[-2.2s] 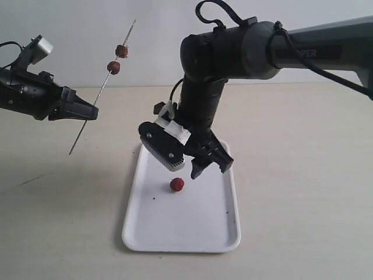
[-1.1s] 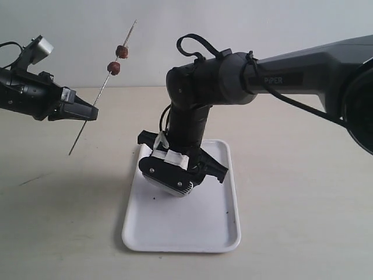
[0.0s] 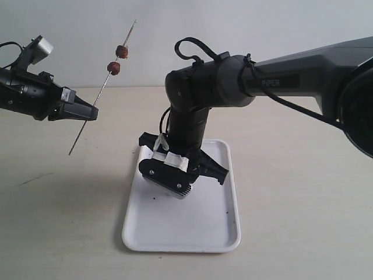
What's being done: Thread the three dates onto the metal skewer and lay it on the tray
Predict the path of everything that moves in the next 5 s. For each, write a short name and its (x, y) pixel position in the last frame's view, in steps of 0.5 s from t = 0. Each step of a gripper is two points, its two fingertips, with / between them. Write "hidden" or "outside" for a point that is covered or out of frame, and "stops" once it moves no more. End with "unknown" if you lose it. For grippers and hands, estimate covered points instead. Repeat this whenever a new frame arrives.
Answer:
metal skewer: (103, 87) (103, 87) (103, 87) (103, 87) (104, 89) (107, 93) (117, 94) (131, 96) (149, 98) (160, 99) (172, 99)
red date: (114, 68) (114, 68) (114, 68) (114, 68) (117, 69) hidden hidden (144, 76) (162, 78) (173, 78) (184, 78)
red date: (122, 51) (122, 51) (122, 51) (122, 51) (125, 53) hidden hidden (154, 59) (173, 61) (183, 61) (193, 60)
red date: hidden hidden hidden (184, 174) (137, 181) hidden hidden hidden hidden hidden hidden
robot's left gripper: (97, 116)/(98, 116) (97, 116)/(98, 116) (97, 116)/(98, 116) (97, 116)/(98, 116) (99, 117)/(99, 117) (101, 121)/(101, 120) (103, 122)/(103, 122) (136, 130)/(137, 130) (140, 127)/(141, 127) (163, 128)/(164, 128) (168, 130)/(169, 130)
robot's right gripper: (185, 189)/(169, 181) (184, 188)/(171, 182) (183, 190)/(174, 184) (190, 179)/(182, 171) (143, 187)/(141, 177) (46, 124)/(53, 120) (129, 5)/(135, 12) (166, 8)/(171, 15) (204, 0)/(208, 11) (201, 9)/(204, 20) (207, 14)/(211, 22)

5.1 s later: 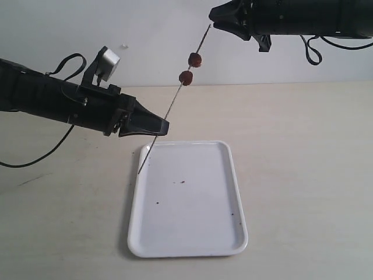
metal skewer: (174, 99) (173, 97) (172, 94) (173, 90) (176, 86) (174, 89) (172, 92) (157, 92) (129, 60) (118, 49) (118, 51)
red date: (186, 78) (184, 75) (182, 72) (183, 69) (185, 66) (183, 71) (180, 75) (164, 76) (136, 38) (124, 28) (122, 34)
red date: (195, 60) (192, 57) (190, 53) (190, 54) (190, 56) (188, 60) (186, 65) (169, 66) (140, 25) (129, 11) (128, 15)
red date: hidden hidden hidden hidden hidden hidden (191, 51) (175, 52) (144, 10) hidden (134, 0)
robot's left gripper: (169, 130)/(169, 130) (169, 130)/(169, 129) (169, 130)/(170, 129) (171, 121)/(172, 121) (171, 119)/(172, 119) (172, 118)/(173, 117) (170, 125)/(170, 125) (158, 125)/(159, 125) (125, 90)/(126, 90) (116, 82)/(117, 82) (116, 86)/(117, 87)
robot's right gripper: (208, 14)/(212, 23) (207, 15)/(212, 24) (201, 20)/(205, 29) (184, 42)/(189, 49) (181, 42)/(192, 56) (187, 38)/(200, 54) (204, 21)/(213, 32) (235, 26)/(236, 26) (310, 10)/(311, 10) outside outside

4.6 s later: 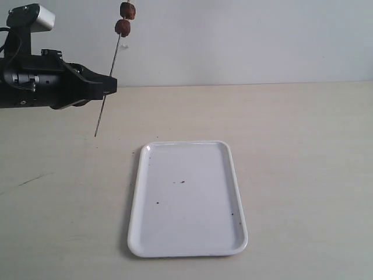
metal skewer: (117, 48) (118, 52) (149, 96) (168, 134) (182, 167) (193, 193) (196, 192) (197, 191) (197, 191) (197, 199) (197, 201)
red date: (122, 27) (122, 36) (154, 81) (172, 117) (185, 148) (196, 172) (198, 171) (199, 172) (200, 173) (198, 179) (197, 180)
red date: (128, 10) (129, 16) (160, 61) (177, 99) (188, 133) (197, 160) (199, 159) (200, 160) (201, 162) (198, 166) (198, 167)
red date: hidden (134, 0) (164, 43) (179, 83) (190, 120) (198, 149) (200, 148) (201, 150) (201, 154) (199, 157) (198, 157)
robot's left gripper: (116, 84)/(117, 84) (116, 89)/(117, 89) (142, 128)/(143, 128) (180, 194)/(181, 194) (202, 215)/(203, 215) (198, 215)/(200, 214) (191, 218)/(207, 211) (188, 219)/(205, 213) (179, 212)/(202, 205) (177, 213)/(206, 206) (179, 175)/(200, 172)
robot's right gripper: outside outside outside outside (365, 157)/(366, 156) (361, 159)/(361, 159) (357, 163)/(357, 163) (356, 164)/(356, 164) (356, 165)/(356, 164) (356, 165)/(356, 164) (361, 162)/(361, 161)

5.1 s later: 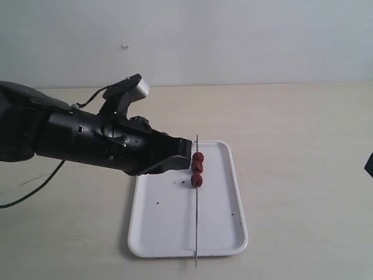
robot's left gripper: (186, 166)/(194, 166) (115, 108)/(115, 108) outside outside outside outside outside outside outside stops
robot's right gripper: (362, 161)/(362, 161) outside outside outside outside outside outside outside outside outside outside

